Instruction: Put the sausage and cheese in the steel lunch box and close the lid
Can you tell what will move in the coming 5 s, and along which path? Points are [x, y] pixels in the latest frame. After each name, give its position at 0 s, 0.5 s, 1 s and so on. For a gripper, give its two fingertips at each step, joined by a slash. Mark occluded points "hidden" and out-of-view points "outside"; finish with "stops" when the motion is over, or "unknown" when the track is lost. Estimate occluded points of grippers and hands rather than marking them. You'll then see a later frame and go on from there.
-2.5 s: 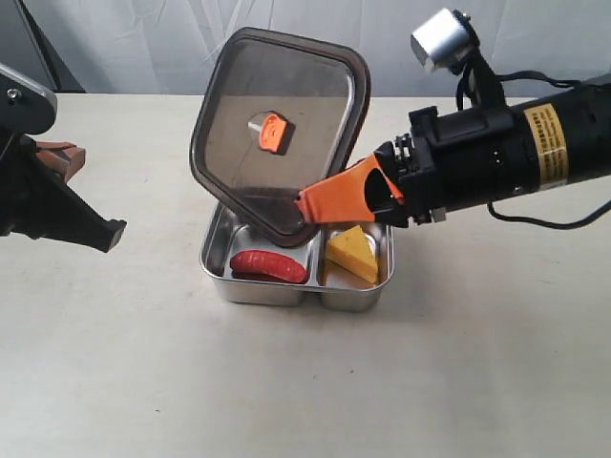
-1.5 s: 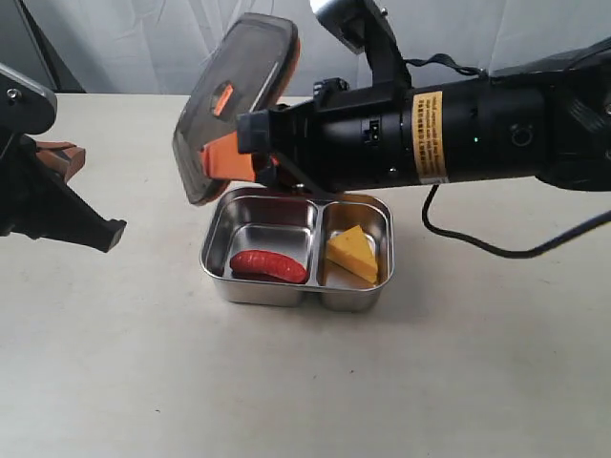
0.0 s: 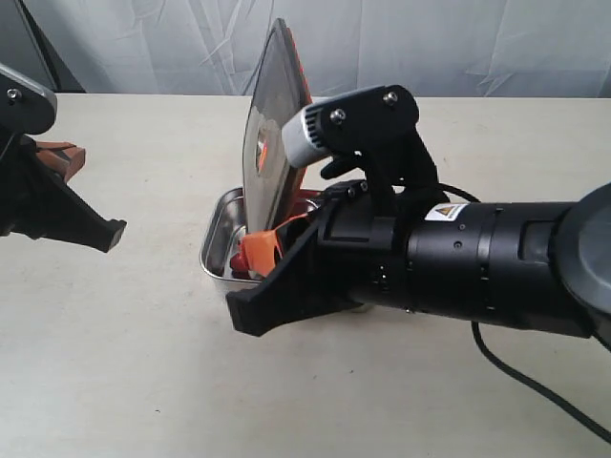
transparent lid with orange valve: [274, 143] [267, 145] [253, 132] [267, 134] [282, 137] [276, 139] [267, 131] [284, 125] [284, 157] [285, 180] [287, 168]
robot's left gripper: [73, 158]/[73, 159] [73, 158]/[73, 159] [73, 158]/[73, 159] [73, 158]/[73, 159] [73, 158]/[73, 159] [73, 158]/[73, 159] [163, 180]/[163, 181] [145, 174]/[145, 174] [187, 194]/[201, 224] [190, 188]/[209, 250] [193, 196]/[211, 257]
robot's right gripper: [249, 248]/[269, 238] [241, 252]/[260, 242] [242, 252]/[260, 237] [239, 266]/[257, 251] [249, 271]/[267, 256] [253, 235]/[271, 225] [232, 226]/[251, 218] [252, 195]/[267, 196] [287, 190]/[294, 198] [283, 191]/[289, 204] [275, 166]/[278, 183]

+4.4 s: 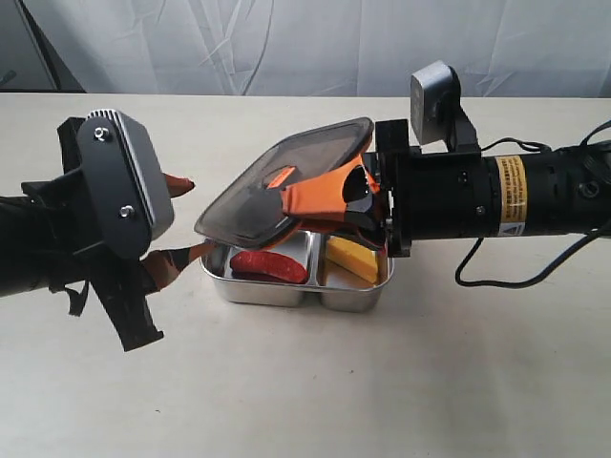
transparent lid with orange valve: [284, 182] [289, 169] [280, 164] [283, 156] [279, 157] [285, 170] [289, 181] [288, 185] [291, 190] [305, 181] [341, 179]
robot's left gripper: [187, 185]/[208, 246] [196, 197]/[213, 259] [174, 193]/[182, 215] [179, 176]/[188, 198] [177, 173]/[185, 192] [185, 180]/[192, 197] [194, 174]/[200, 192] [194, 175]/[201, 193] [197, 180]/[203, 199] [185, 157]/[193, 179] [182, 173]/[193, 196]
robot's right gripper: [283, 196]/[289, 208] [283, 165]/[287, 182] [247, 164]/[251, 182] [247, 156]/[251, 174] [248, 138]/[269, 191] [237, 106]/[252, 168] [256, 144]/[271, 178] [264, 154]/[281, 184] [267, 169]/[286, 196] [267, 176]/[288, 200] [269, 181]/[292, 203]

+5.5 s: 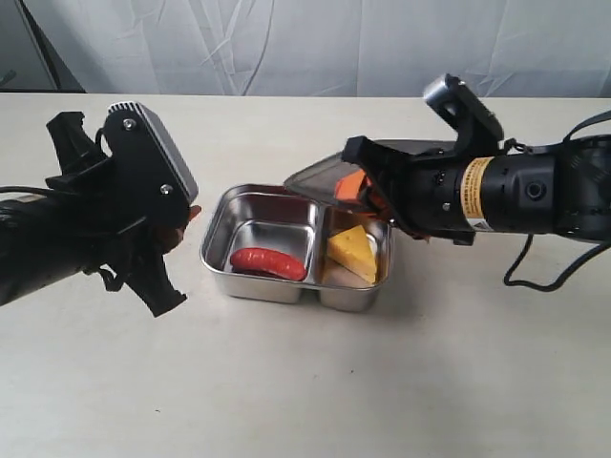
transparent lid with orange valve: [377, 177] [379, 159] [327, 125] [311, 174] [299, 200] [303, 208] [310, 222] [307, 215] [307, 190] [304, 168] [305, 152]
steel lunch box: [297, 247] [300, 244] [300, 244] [300, 244] [300, 245] [297, 248] [285, 243] stops
red sausage: [268, 262] [268, 255] [268, 255] [268, 255] [268, 257] [267, 260] [259, 261] [257, 259] stops
yellow cheese wedge: [353, 253] [354, 254] [354, 254] [354, 254] [354, 256] [349, 260] [337, 247] [332, 239] stops
robot's left gripper: [170, 175]/[190, 213] [156, 170]/[189, 219] [132, 180]/[139, 184] [108, 153]/[108, 153] [147, 154]/[148, 154] [230, 193]/[230, 193] [263, 222]/[264, 222] [264, 200]/[265, 200] [252, 143]/[252, 143] [248, 139]/[248, 140] [230, 125]/[230, 125]
robot's right gripper: [326, 189]/[351, 206] [327, 166]/[351, 177] [319, 144]/[330, 153] [309, 198]/[319, 202] [299, 223]/[309, 227] [307, 240]/[319, 244] [312, 249]/[326, 258] [304, 239]/[316, 247] [306, 214]/[317, 222] [303, 184]/[313, 187] [302, 189]/[313, 192]

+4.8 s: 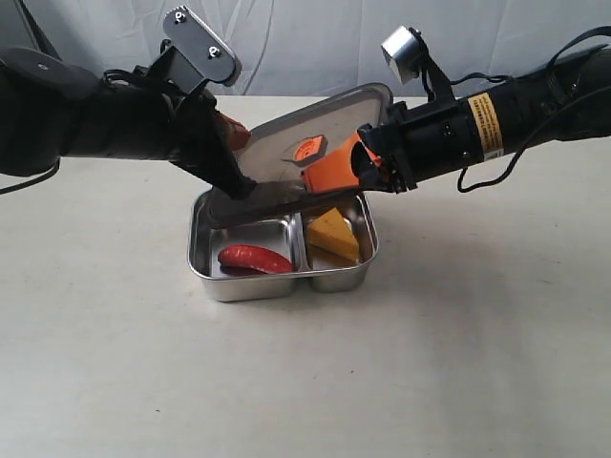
transparent lid with orange valve: [302, 156] [301, 144] [267, 133] [262, 162] [295, 174] [300, 165] [300, 163] [274, 174] [234, 172] [235, 176] [277, 151]
robot's left gripper: [240, 133]/[240, 133] [220, 117]/[220, 117] [202, 103]/[202, 104] [201, 101]/[201, 101] [201, 101]/[202, 102] [203, 92]/[204, 92] outside [96, 27]/[96, 27] stops
robot's right gripper: [302, 180]/[312, 183] [272, 176]/[290, 173] [245, 165]/[268, 160] [237, 208]/[264, 195] [265, 227]/[291, 215] [263, 232]/[288, 220] [292, 172]/[303, 171] [289, 191]/[300, 194] [234, 226]/[250, 215] [228, 252]/[247, 231] [265, 179]/[294, 178]

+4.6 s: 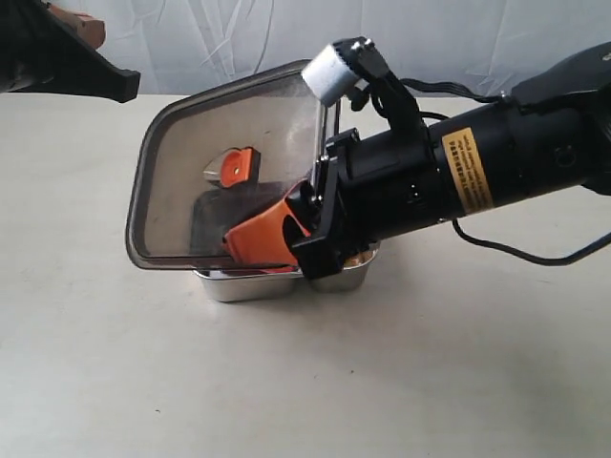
transparent lid with orange valve: [236, 170] [292, 145] [329, 126] [318, 133] [273, 151] [298, 171] [277, 191] [274, 196] [277, 200] [279, 201] [282, 203]
yellow cheese wedge: [333, 235] [333, 235] [333, 235] [333, 235] [333, 235] [333, 235] [333, 235] [335, 240] [337, 247] [337, 251] [337, 253]
robot's left gripper: [96, 28]/[96, 28] [96, 28]/[96, 28] [96, 28]/[96, 28] [95, 28]/[96, 28] [93, 28]/[94, 29] [92, 28]/[93, 29] [80, 20]/[80, 20] [124, 27]/[124, 27] [159, 29]/[160, 29] [208, 134]/[209, 134] [233, 209]/[233, 210]
robot's right gripper: [227, 248]/[246, 227] [264, 177]/[293, 177] [248, 147]/[276, 146] [284, 234]/[313, 212] [248, 237]/[271, 214] [314, 216]/[322, 207] [294, 228]/[303, 221] [288, 233]/[298, 230] [291, 237]/[302, 235] [295, 236]/[308, 236] [298, 239]/[312, 239]

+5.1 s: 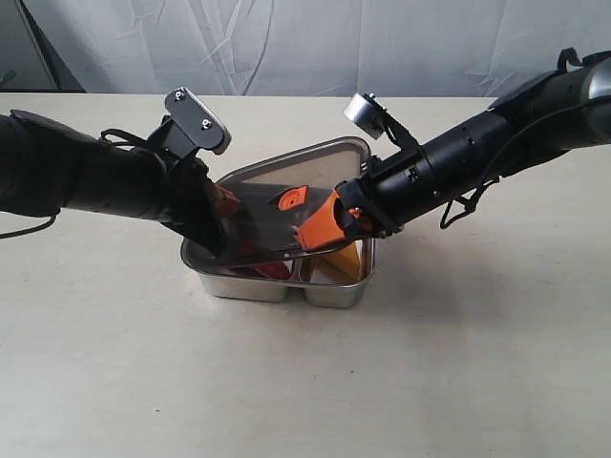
transparent lid with orange valve: [283, 203] [285, 207] [288, 209] [292, 210] [302, 216] [314, 216] [320, 219] [324, 222] [328, 226] [332, 228] [335, 231]
steel lunch box: [284, 245] [284, 245] [286, 246] [290, 247] [300, 249] [315, 254] [319, 256] [323, 258] [327, 261] stops
red sausage: [255, 261] [257, 262] [259, 262] [262, 264] [271, 266] [284, 271] [288, 273] [293, 276] stops
yellow cheese wedge: [337, 254] [338, 255] [340, 256] [343, 258] [351, 263] [368, 271] [372, 274] [376, 277] [379, 279] hidden hidden
robot's left gripper: [233, 211]/[234, 212] [236, 217]/[236, 217] [237, 217]/[237, 218] [237, 217]/[237, 217] [237, 219]/[237, 219] [236, 219]/[237, 219] [233, 220]/[234, 220] [234, 221]/[235, 221] [239, 223]/[239, 223] [240, 223]/[240, 224] [235, 208]/[235, 208]
robot's right gripper: [300, 242]/[315, 242] [310, 254]/[328, 256] [315, 259]/[333, 261] [317, 259]/[336, 262] [325, 273]/[349, 272] [340, 276]/[369, 277] [347, 282]/[378, 287] [352, 287]/[384, 291] [362, 294]/[397, 299] [364, 295]/[400, 300] [376, 303]/[412, 305]

